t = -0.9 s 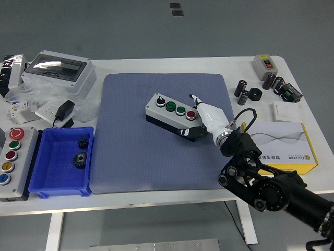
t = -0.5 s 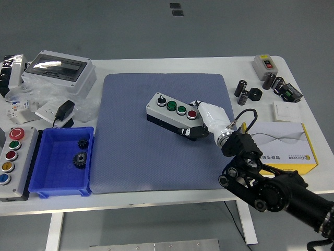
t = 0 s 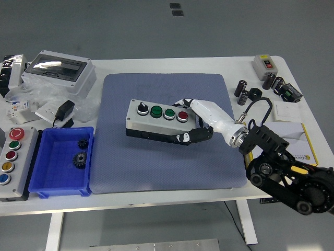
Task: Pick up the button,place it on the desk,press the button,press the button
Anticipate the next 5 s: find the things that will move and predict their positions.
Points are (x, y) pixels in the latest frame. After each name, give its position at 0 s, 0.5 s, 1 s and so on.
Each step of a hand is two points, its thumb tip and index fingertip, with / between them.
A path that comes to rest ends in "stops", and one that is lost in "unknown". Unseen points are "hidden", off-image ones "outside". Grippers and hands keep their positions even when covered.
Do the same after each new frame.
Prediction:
grey four-button control box: (161, 122) (159, 143) (166, 144) (169, 144) (170, 140) stops
right robot hand: (171, 138)/(174, 105) (171, 156)/(169, 125) (177, 159)/(176, 128) (178, 157)/(175, 121) (184, 151)/(180, 118) (190, 142)/(184, 114) (195, 139)/(189, 110) (220, 111)/(217, 79) (208, 132)/(198, 116) (199, 131)/(189, 128) (196, 135)/(186, 131)

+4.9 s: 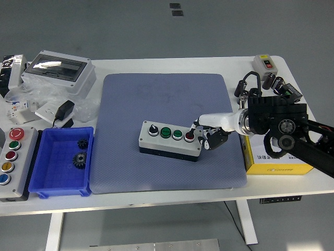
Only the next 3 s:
right robot hand: (199, 138)/(190, 134) (184, 121)/(170, 117) (218, 85)/(209, 73) (255, 83)/(261, 72) (262, 80)/(268, 70) (268, 78)/(274, 69) (267, 78)/(274, 67)

